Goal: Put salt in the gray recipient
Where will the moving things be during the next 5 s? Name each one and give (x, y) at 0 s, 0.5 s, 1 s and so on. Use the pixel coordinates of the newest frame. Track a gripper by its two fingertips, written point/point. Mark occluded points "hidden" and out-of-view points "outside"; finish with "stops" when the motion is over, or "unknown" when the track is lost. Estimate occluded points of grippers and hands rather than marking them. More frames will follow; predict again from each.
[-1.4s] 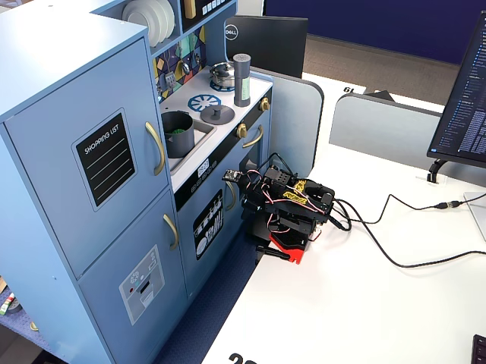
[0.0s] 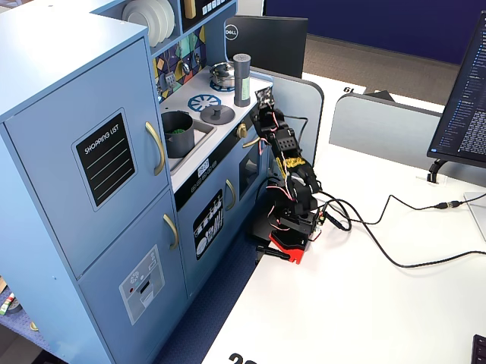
gray salt shaker with green label: (241, 80) (241, 80) (241, 80) (242, 79) (243, 74) (221, 69) (187, 81) (172, 91) (169, 94) (166, 95) (164, 95)
black robot gripper: (251, 115)/(257, 115) (229, 96)/(251, 98) (226, 89)/(250, 89) (225, 80)/(248, 79) (230, 70)/(249, 72) (211, 59)/(226, 63) (180, 66)/(184, 75) (167, 76)/(165, 88) (166, 79)/(162, 93) (164, 81)/(160, 96) (161, 80)/(158, 95)

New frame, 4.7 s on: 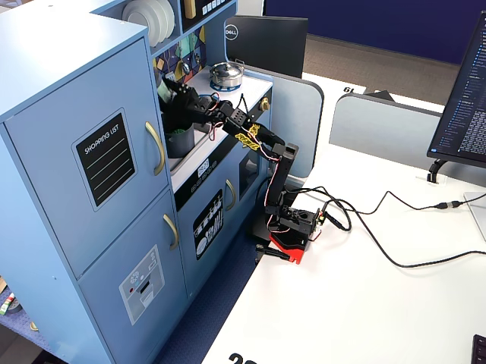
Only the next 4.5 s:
gray salt shaker with green label: (165, 93) (163, 96) (191, 60) (227, 59) (241, 76) (241, 81) stops
black robot gripper: (163, 78)/(159, 94) (159, 82)/(157, 96) (186, 52)/(199, 52) (215, 55)/(233, 54) (228, 71)/(246, 72) (226, 78)/(245, 79) (218, 88)/(245, 81) (221, 126)/(245, 120) (227, 172)/(245, 169) (232, 209)/(245, 208)

